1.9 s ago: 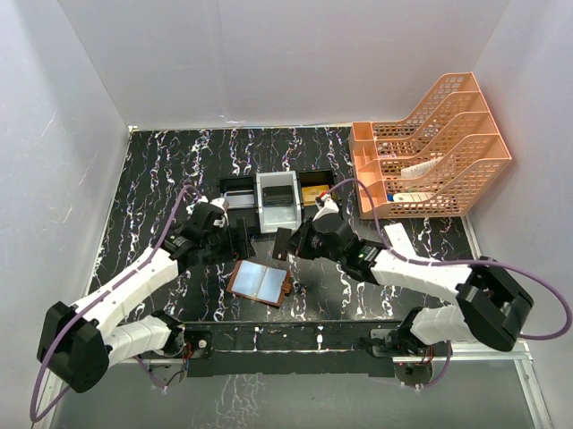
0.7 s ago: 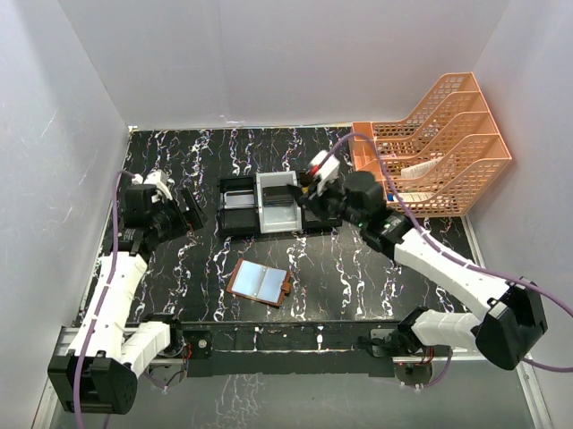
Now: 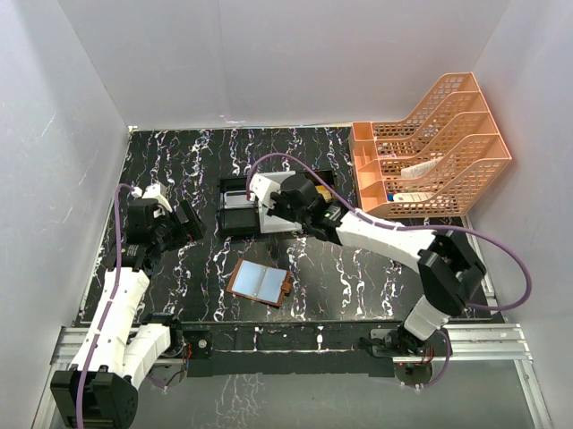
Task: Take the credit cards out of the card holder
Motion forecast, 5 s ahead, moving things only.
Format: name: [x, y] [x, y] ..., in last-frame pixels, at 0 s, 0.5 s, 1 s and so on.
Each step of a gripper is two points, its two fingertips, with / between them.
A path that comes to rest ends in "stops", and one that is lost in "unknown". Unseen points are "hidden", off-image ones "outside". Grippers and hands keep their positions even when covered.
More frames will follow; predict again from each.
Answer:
robot's left gripper: [179, 237]/[206, 227] [178, 237]/[205, 227] [178, 238]/[205, 228] [179, 239]/[205, 228] [181, 241]/[207, 230] [183, 242]/[209, 231] [185, 242]/[211, 231] [185, 241]/[211, 231] [186, 241]/[212, 231] [203, 240]/[225, 232] [232, 269]/[251, 260]
robot's right gripper: [279, 200]/[279, 200] [282, 192]/[282, 192] [277, 186]/[277, 186] [281, 189]/[281, 187] [281, 192]/[282, 184] [281, 196]/[283, 181] [282, 198]/[284, 181] [277, 200]/[283, 180] [273, 178]/[287, 159] [272, 195]/[286, 191] [265, 284]/[276, 285]

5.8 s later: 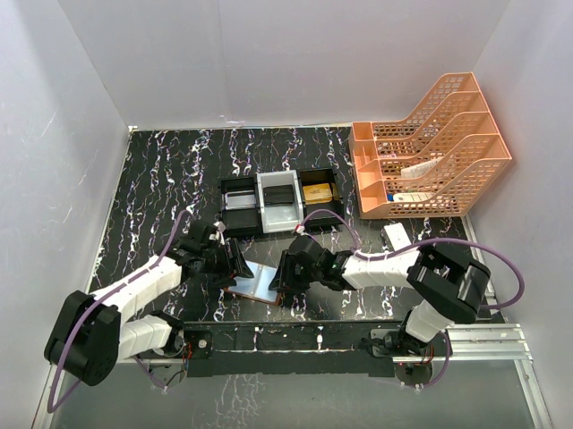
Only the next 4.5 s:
robot's left gripper: [238, 282]/[252, 275] [231, 266]/[249, 260] [229, 275]/[245, 269] [238, 277]/[249, 273] [245, 279]/[255, 275] [236, 282]/[249, 277] [242, 282]/[252, 278] [225, 266]/[248, 258] [192, 229]/[223, 220] [174, 225]/[208, 217]
robot's right gripper: [271, 287]/[277, 289] [267, 283]/[273, 284] [266, 282]/[272, 284] [264, 283]/[270, 285] [261, 282]/[267, 284] [271, 277]/[279, 279] [264, 280]/[270, 281] [282, 243]/[304, 245] [320, 207]/[351, 207] [333, 194]/[368, 194]

